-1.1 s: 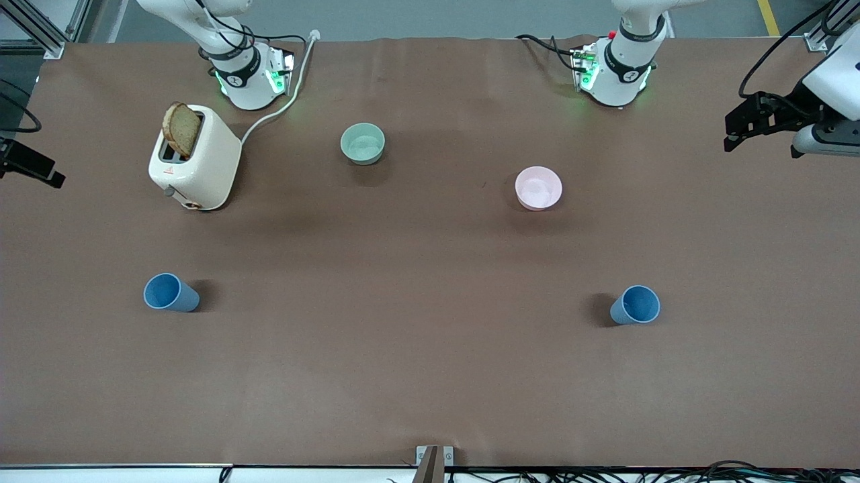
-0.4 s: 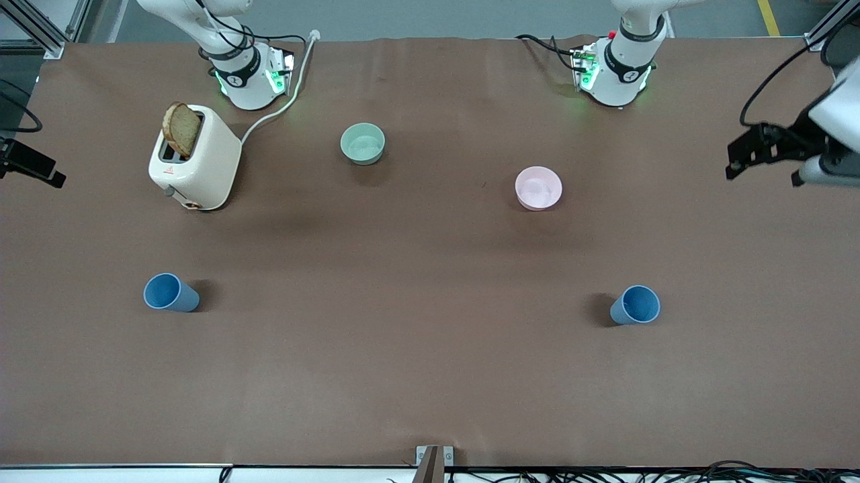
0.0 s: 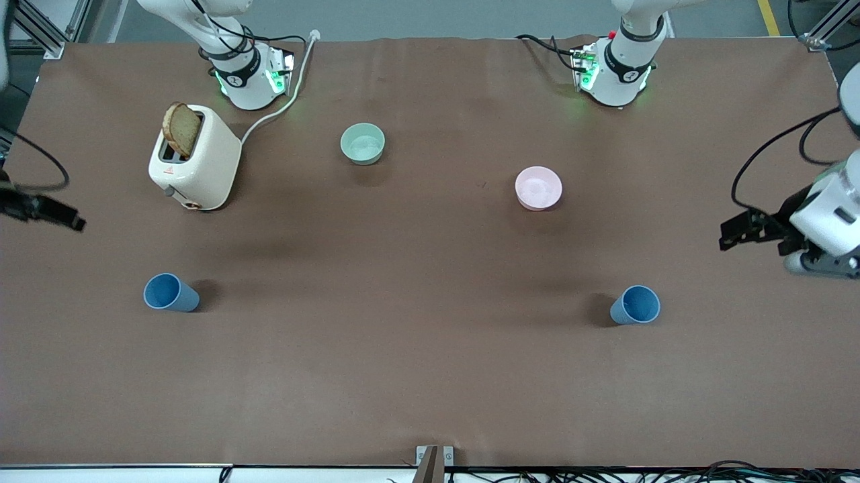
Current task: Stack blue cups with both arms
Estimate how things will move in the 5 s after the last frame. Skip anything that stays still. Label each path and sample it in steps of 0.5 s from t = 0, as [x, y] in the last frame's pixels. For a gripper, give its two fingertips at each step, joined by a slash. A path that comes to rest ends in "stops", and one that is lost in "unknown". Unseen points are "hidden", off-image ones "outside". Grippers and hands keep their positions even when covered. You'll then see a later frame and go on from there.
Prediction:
blue cup: [171, 293] [171, 293] [171, 293] [171, 293] [161, 295] [143, 302] [150, 304] [236, 258] [347, 216] [422, 225] [427, 233]
blue cup: [636, 305] [636, 305] [636, 304] [635, 302] [601, 290] [531, 269] [441, 238] [435, 243] stops
robot's left gripper: [724, 245]/[778, 250] [674, 293]/[717, 295] [649, 297]/[687, 299] [642, 300]/[662, 301] [644, 302]/[646, 302] [544, 269]/[546, 268] [450, 235]/[452, 235] [444, 242]/[452, 240] [485, 290]/[521, 276] [651, 280]/[699, 261] [745, 212]/[805, 199]
robot's right gripper: [31, 215]/[81, 225] [99, 295]/[141, 299] [115, 296]/[155, 295] [144, 294]/[168, 293] [152, 299]/[154, 299] [124, 304]/[125, 304] [132, 307]/[133, 307] [216, 255]/[218, 256] [337, 210]/[338, 210] [405, 226]/[407, 226] [410, 232]/[411, 233]

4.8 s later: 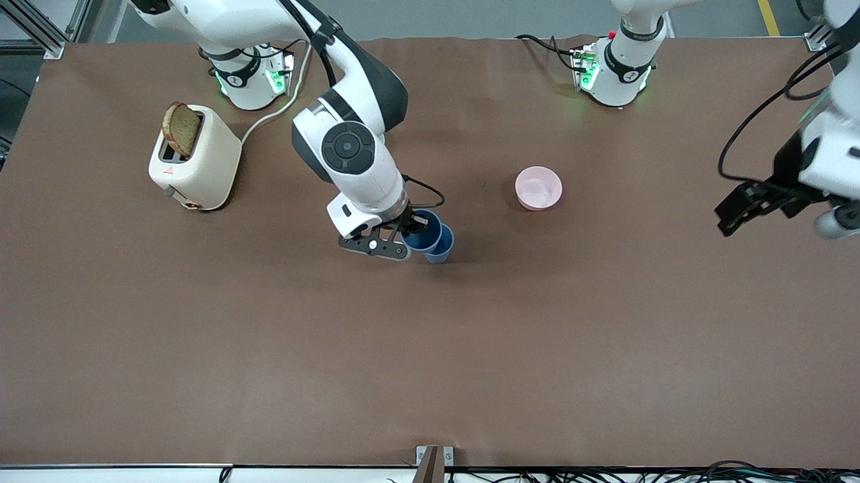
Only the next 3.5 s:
robot's left gripper: [723, 233]/[780, 216] [783, 175]/[848, 169] [744, 152]/[804, 154] [722, 144]/[783, 147] stops
robot's right gripper: [405, 231]/[406, 231] [411, 231]/[412, 231] [414, 228]/[415, 228] [413, 230]/[415, 230] [411, 234]/[425, 236] [383, 228]/[423, 235] [183, 238]/[231, 257] [19, 202]/[75, 214]

